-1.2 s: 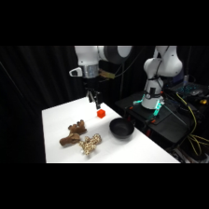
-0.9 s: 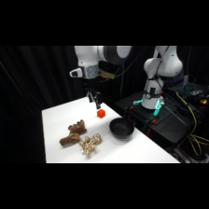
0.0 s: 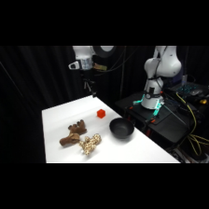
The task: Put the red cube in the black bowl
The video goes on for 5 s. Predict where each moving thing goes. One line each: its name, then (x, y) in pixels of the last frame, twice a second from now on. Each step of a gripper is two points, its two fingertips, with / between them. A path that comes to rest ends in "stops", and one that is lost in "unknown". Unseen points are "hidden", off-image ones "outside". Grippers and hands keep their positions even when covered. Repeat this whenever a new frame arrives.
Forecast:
red cube: (101, 114) (101, 114) (101, 114) (101, 114) (101, 114) (101, 114) (101, 114) (101, 114) (100, 113) (98, 109) (100, 105)
gripper: (89, 93)/(94, 97) (95, 94)/(101, 97) (95, 97)/(101, 100) (93, 101)/(99, 105) (94, 104)/(99, 107) (96, 108)/(102, 112) (98, 110)/(103, 114) (100, 112)/(105, 115) (100, 113)/(103, 115) (98, 108)/(101, 110) (100, 102)/(103, 104)

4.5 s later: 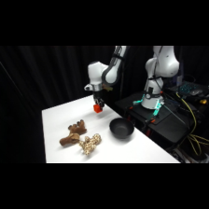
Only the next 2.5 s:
red cube: (98, 108) (101, 105) (105, 104) (112, 109) (118, 116) (120, 120)
gripper: (98, 107)/(101, 110) (100, 101)/(103, 104) (105, 102)/(108, 106) (112, 107)/(116, 110) (118, 113)/(123, 117) (117, 117)/(124, 121)

